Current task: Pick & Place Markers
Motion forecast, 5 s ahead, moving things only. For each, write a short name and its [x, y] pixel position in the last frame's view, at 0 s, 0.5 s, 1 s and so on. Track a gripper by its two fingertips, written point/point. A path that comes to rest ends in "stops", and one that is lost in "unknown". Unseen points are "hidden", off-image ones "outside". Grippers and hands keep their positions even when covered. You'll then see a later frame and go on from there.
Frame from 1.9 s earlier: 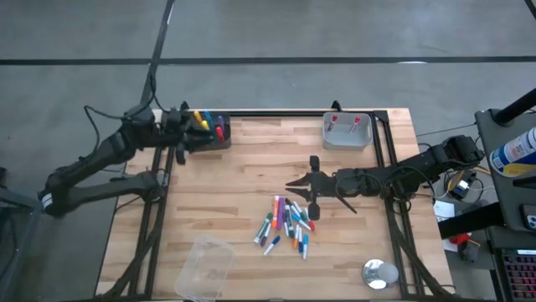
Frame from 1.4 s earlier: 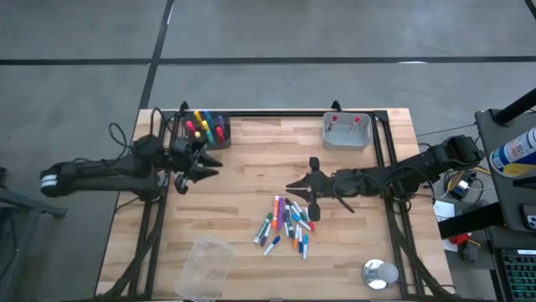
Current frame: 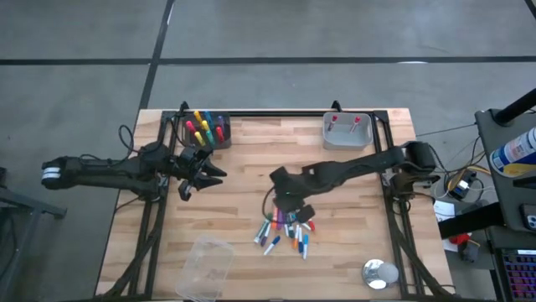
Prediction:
green marker: [263, 228] [263, 228] [263, 228] [263, 228] [263, 228] [263, 228] [262, 227] [260, 226] [252, 222] [247, 220] [251, 222]
robot's right gripper: [281, 205]/[277, 198] [280, 204]/[275, 199] [281, 205]/[276, 200] [283, 206]/[278, 202] [283, 209]/[279, 205] stops

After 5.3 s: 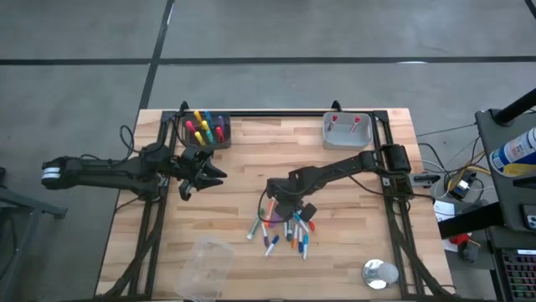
purple marker: [278, 214] [275, 213] [270, 208] [263, 201] [260, 193] [258, 185] [258, 183] [254, 175] [252, 174] [249, 171] [247, 168]
robot's left gripper: [227, 176]/[224, 182] [227, 176]/[224, 182] [227, 176]/[224, 182] [227, 172]/[224, 177] [228, 168]/[226, 172] [235, 174]/[233, 178] [238, 174]/[237, 181] [239, 172]/[239, 178] [239, 169]/[239, 176] [237, 164]/[237, 171] [235, 156]/[236, 163]
robot's right gripper: [286, 210]/[283, 208] [282, 207]/[280, 205] [278, 204]/[276, 201] [270, 200]/[268, 196] [267, 194]/[266, 190] [269, 186]/[268, 182] [270, 185]/[269, 182] [264, 179]/[264, 176] [262, 178]/[262, 175] [260, 176]/[261, 172] [256, 172]/[256, 168]

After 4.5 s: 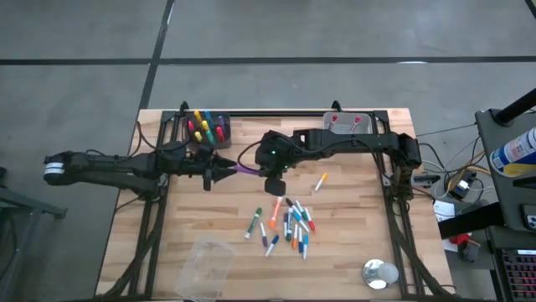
purple marker: [249, 171] [247, 168] [245, 162] [244, 160] [244, 160] [244, 160] [245, 168] [246, 180] stops
robot's left gripper: [237, 164]/[237, 171] [235, 156]/[236, 163] [233, 154]/[235, 161] [233, 155]/[235, 160] [233, 153]/[234, 158] [232, 152]/[234, 157] [233, 152]/[234, 156] [233, 152]/[234, 156] [231, 151]/[232, 155] [228, 153]/[229, 157] [228, 154]/[228, 158]
robot's right gripper: [260, 176]/[261, 172] [256, 172]/[256, 168] [253, 165]/[254, 162] [253, 165]/[254, 162] [253, 166]/[254, 163] [253, 166]/[254, 163] [253, 166]/[253, 163] [252, 167]/[253, 162] [259, 179]/[259, 171] [258, 192]/[256, 182] [255, 185]/[253, 174]

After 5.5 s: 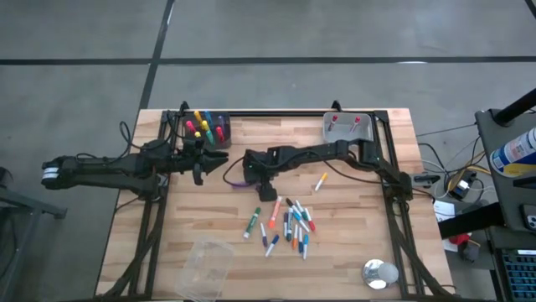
purple marker: [246, 185] [246, 185] [246, 185] [246, 185] [241, 183] [238, 176] [238, 163] [238, 149] [234, 143] stops
robot's left gripper: [228, 155]/[229, 159] [228, 155]/[229, 159] [228, 155]/[229, 159] [228, 155]/[229, 159] [228, 153]/[228, 157] [222, 144]/[221, 149] [221, 142]/[220, 148] [221, 141]/[220, 151] [222, 137]/[223, 147] [222, 134]/[223, 144] [219, 131]/[220, 141]
robot's right gripper: [256, 190]/[254, 179] [256, 188]/[255, 181] [260, 187]/[259, 182] [260, 186]/[259, 183] [257, 190]/[257, 187] [252, 178]/[252, 175] [258, 166]/[258, 162] [252, 156]/[253, 153] [248, 151]/[248, 147] stops

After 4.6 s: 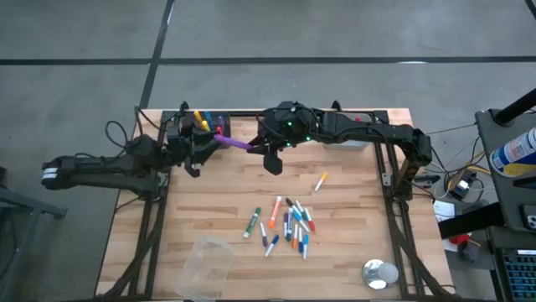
purple marker: [234, 142] [233, 142] [233, 142] [233, 142] [233, 142] [233, 142] [229, 144] [220, 150] [219, 150] [213, 138] [212, 136]
robot's left gripper: [221, 133]/[222, 143] [219, 131]/[220, 141] [219, 131]/[219, 140] [222, 133]/[222, 140] [221, 132]/[221, 139] [221, 134]/[221, 138] [221, 134]/[221, 138] [221, 135]/[221, 139] [222, 135]/[224, 140] [211, 120]/[215, 123] [210, 118]/[214, 121]
robot's right gripper: [248, 151]/[248, 147] [247, 151]/[248, 147] [247, 150]/[247, 146] [247, 151]/[247, 147] [247, 151]/[247, 147] [247, 151]/[247, 147] [247, 152]/[247, 145] [251, 158]/[252, 147] [258, 166]/[258, 155] [242, 165]/[242, 153] [225, 162]/[226, 156]

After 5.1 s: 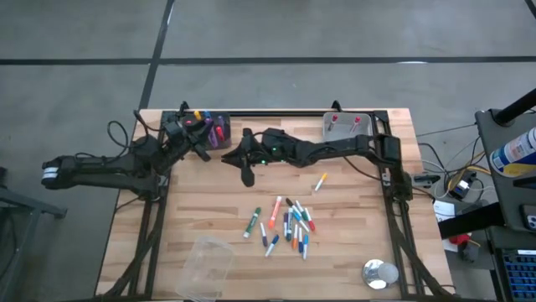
purple marker: [212, 135] [212, 135] [213, 133] [215, 132] [218, 131] [215, 131] [206, 128] [198, 128] [192, 132] [185, 134] [184, 135]
robot's left gripper: [210, 118]/[214, 121] [210, 117]/[213, 121] [211, 118]/[214, 121] [211, 118]/[215, 122] [212, 119]/[215, 123] [210, 118]/[213, 121] [203, 114]/[206, 117] [196, 115]/[200, 117] [185, 119]/[189, 120] [181, 122]/[185, 124] [180, 126]/[183, 127]
robot's right gripper: [222, 160]/[222, 157] [212, 152]/[212, 152] [213, 144]/[213, 144] [215, 141]/[215, 141] [216, 140]/[216, 139] [213, 151]/[213, 151] [218, 161]/[218, 161] [238, 157]/[238, 157] [261, 153]/[261, 153] stops

